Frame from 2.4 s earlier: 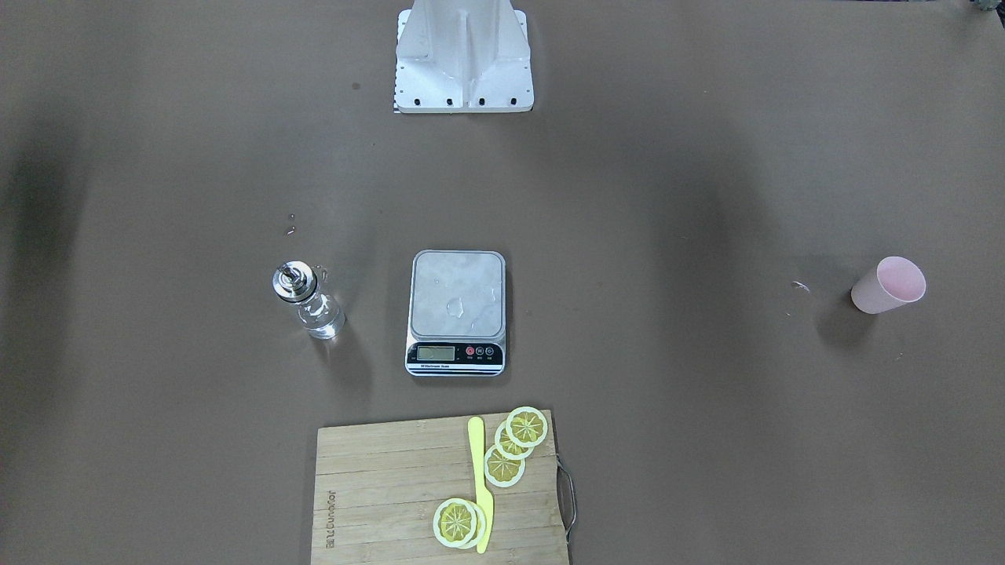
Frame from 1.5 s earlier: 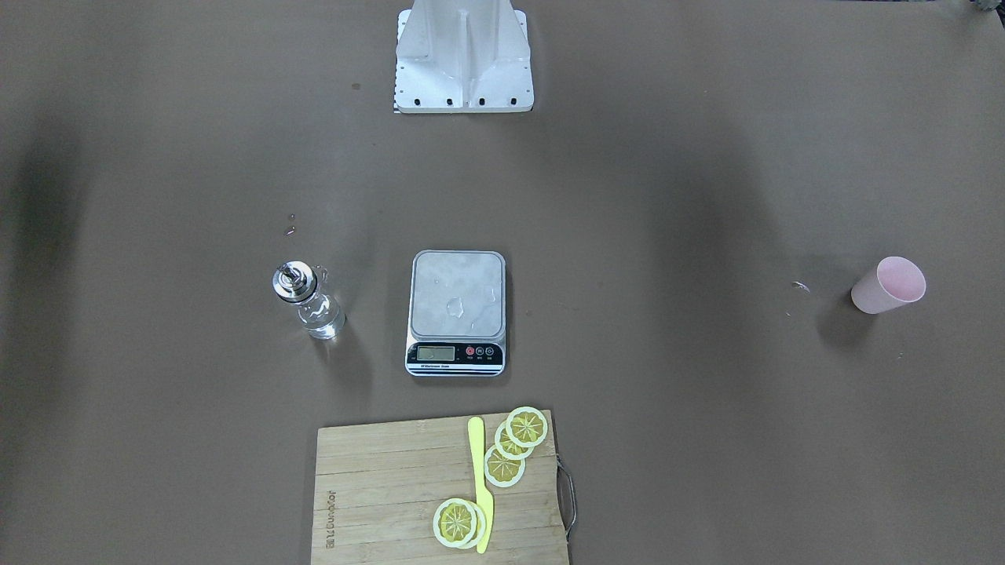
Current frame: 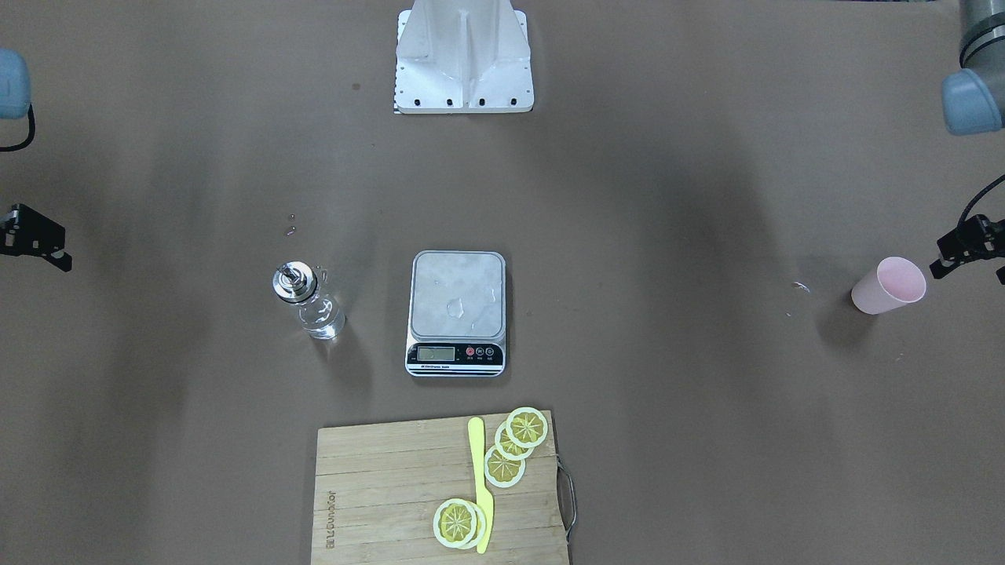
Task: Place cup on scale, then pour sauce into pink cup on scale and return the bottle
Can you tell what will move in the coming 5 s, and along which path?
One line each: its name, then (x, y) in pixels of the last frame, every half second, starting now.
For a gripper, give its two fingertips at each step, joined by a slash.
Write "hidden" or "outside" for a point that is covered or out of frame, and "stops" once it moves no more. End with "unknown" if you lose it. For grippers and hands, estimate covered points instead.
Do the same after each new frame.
pink plastic cup: (887, 286) (887, 286) (887, 286) (887, 286) (887, 286) (887, 286) (887, 286) (887, 286) (888, 286) (889, 287) (862, 286)
robot's left gripper: (997, 280)/(935, 274) (1001, 306)/(939, 296) (1003, 315)/(941, 304) (1002, 314)/(942, 302) (981, 314)/(922, 301) (967, 310)/(910, 295) (966, 302)/(910, 287) (954, 299)/(899, 284) (936, 299)/(898, 288) (913, 295)/(908, 294) (894, 294)/(891, 293)
robot's right gripper: (70, 267)/outside (120, 258)/(51, 281) (168, 236)/(104, 263) (197, 223)/(138, 252) (211, 220)/(152, 250) (217, 221)/(159, 250) (218, 221)/(160, 250) (221, 222)/(163, 251) (224, 222)/(167, 253) stops

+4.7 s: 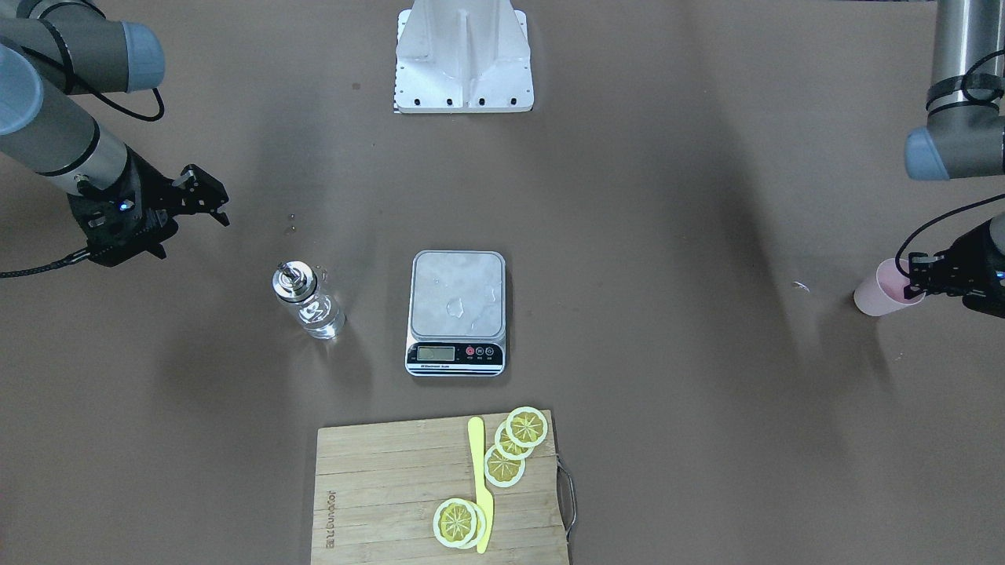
pink plastic cup: (889, 287) (837, 286) (760, 279) (679, 272) (635, 264) (594, 256) (553, 247) (527, 241) (503, 235) (486, 233) (473, 235)
robot's left gripper: (909, 295)/(906, 295) (865, 293)/(862, 292) (768, 294)/(766, 293) (696, 278)/(693, 277) (676, 275)/(674, 275) (618, 266)/(616, 266) (574, 250)/(572, 250) (543, 239)/(541, 239) (523, 234)/(520, 234) (511, 232)/(508, 232) (495, 232)/(492, 232)
robot's right gripper: (225, 223)/(168, 253) (243, 222)/(186, 254) (277, 227)/(221, 259) (288, 230)/(232, 262) (304, 224)/(247, 254) (307, 233)/(251, 264) (308, 249)/(251, 278) (319, 262)/(263, 293) (327, 267)/(272, 298) (333, 272)/(277, 303) (340, 283)/(283, 314)

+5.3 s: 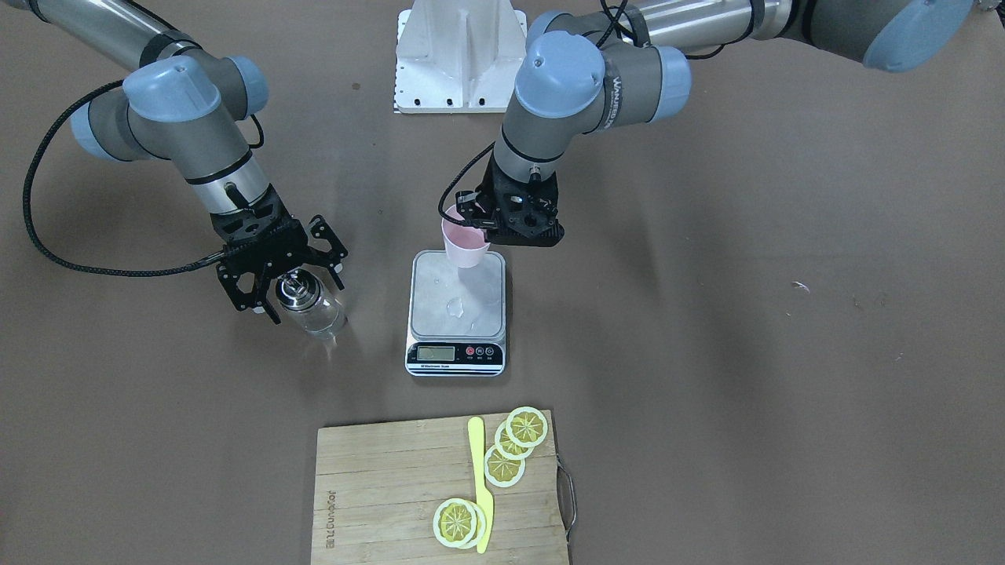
pink plastic cup: (465, 235) (466, 240) (467, 243) (467, 250) (466, 261) (464, 271) (460, 279) stops
clear glass bottle with metal spout: (311, 303) (312, 305) (313, 306) (315, 305) (317, 303) (320, 301) (321, 299) (314, 295) (307, 290) (302, 285) (299, 277)
robot's left gripper: (492, 238)/(489, 237) (493, 243)/(491, 243) (495, 245)/(492, 245) (495, 246)/(492, 246) (495, 252)/(493, 252) (490, 272)/(488, 272) (486, 280)/(484, 280) (485, 280)/(480, 280) (498, 277)/(458, 275) (503, 261)/(443, 253) (553, 252)/(491, 242)
robot's right gripper: (339, 290)/(282, 321) (337, 294)/(280, 325) (338, 295)/(282, 327) (337, 301)/(299, 323) (339, 299)/(301, 322) (342, 297)/(304, 320) (343, 296)/(304, 318) (340, 285)/(299, 307) (335, 285)/(292, 307) (329, 284)/(286, 305) (328, 276)/(283, 296)

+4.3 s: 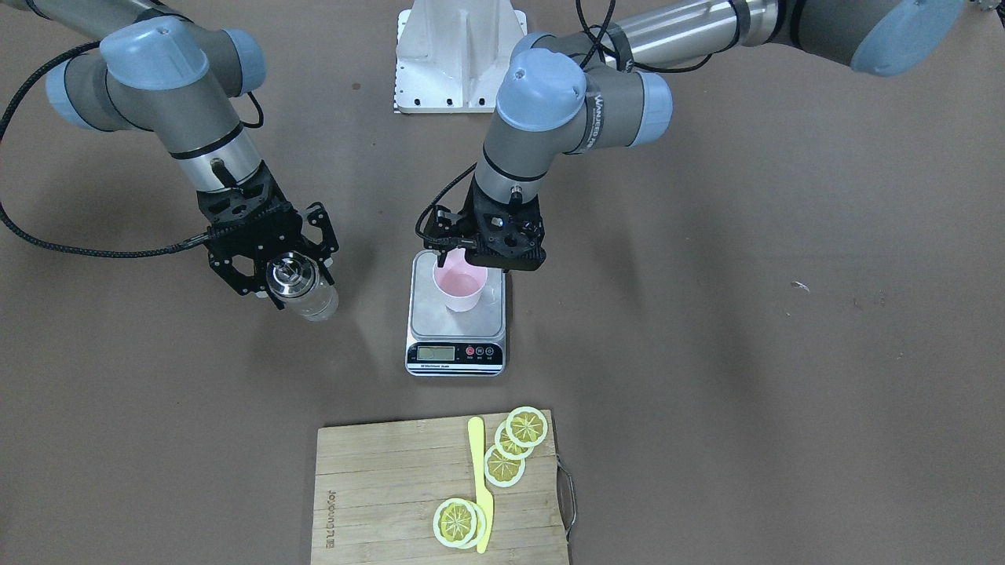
clear glass bottle with metal spout: (303, 287) (300, 280) (303, 270) (312, 259) (311, 249) (310, 240) (315, 229) (325, 221) (336, 226) (347, 231) (349, 238)
robot's left gripper: (503, 267)/(444, 262) (527, 251)/(465, 241) (613, 271)/(551, 262) (730, 303)/(667, 298) (842, 316)/(777, 311) (966, 312)/(901, 310) outside/(980, 293) outside outside stops
robot's right gripper: (329, 285)/(286, 306) (329, 281)/(285, 301) (327, 271)/(282, 291) (340, 258)/(297, 276) (338, 247)/(297, 264) (338, 238)/(298, 254) (337, 231)/(301, 246) (348, 215)/(315, 229) (365, 215)/(337, 231) (370, 228)/(345, 246) (364, 240)/(341, 260)

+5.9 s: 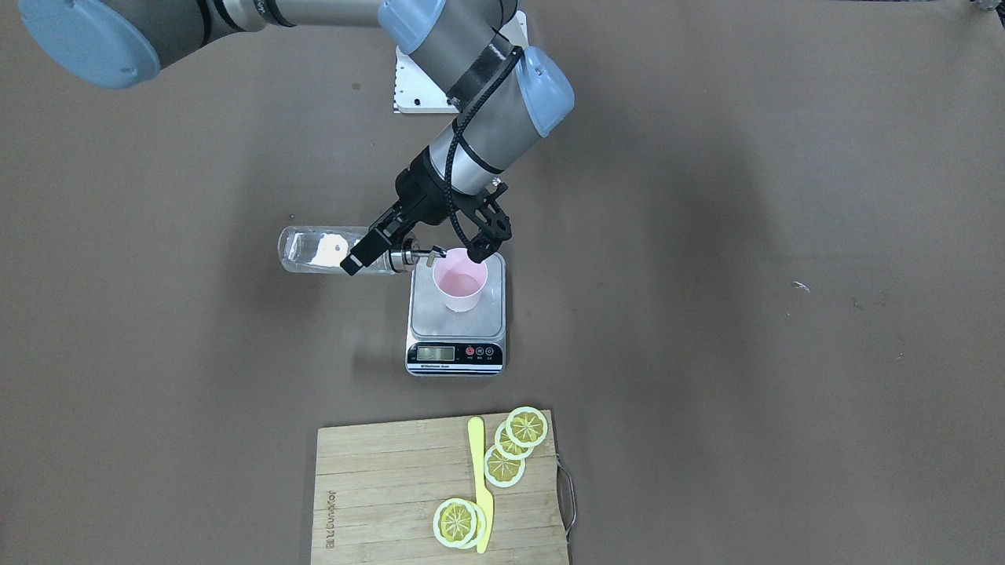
clear glass bottle with metal spout: (349, 251) (344, 259) (338, 267) (334, 273) (332, 275) (330, 277) (328, 276) (328, 272) (330, 271) stops
robot's right gripper: (367, 248)/(347, 269) (356, 255)/(337, 275) (351, 266)/(334, 285) (352, 272)/(340, 289) (347, 276)/(337, 291) (344, 277)/(337, 291) (337, 277)/(332, 290) (338, 275)/(334, 286) (343, 273)/(340, 282) stops

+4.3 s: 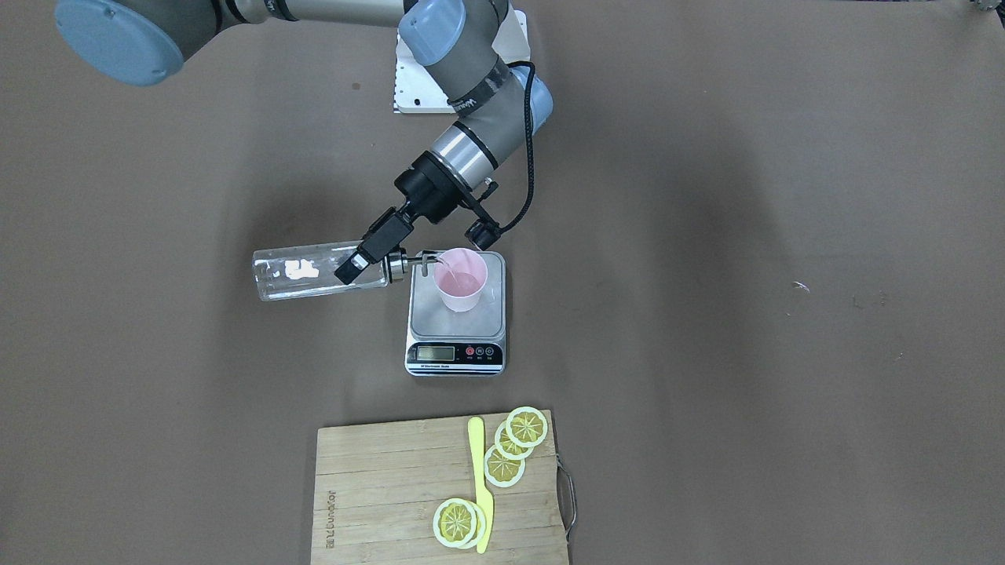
clear glass bottle with metal spout: (331, 270) (331, 265) (326, 287) (316, 326) (301, 363) (227, 384) (154, 404) (103, 406) (72, 400) (42, 393) (24, 383)
robot's right gripper: (343, 273)/(340, 281) (342, 271)/(338, 279) (353, 274)/(339, 281) (354, 304)/(330, 314) (328, 363)/(285, 382) (259, 394)/(203, 419) (190, 406)/(132, 430) (146, 399)/(90, 422) (100, 394)/(45, 415) (68, 393)/(15, 414) (34, 387)/outside

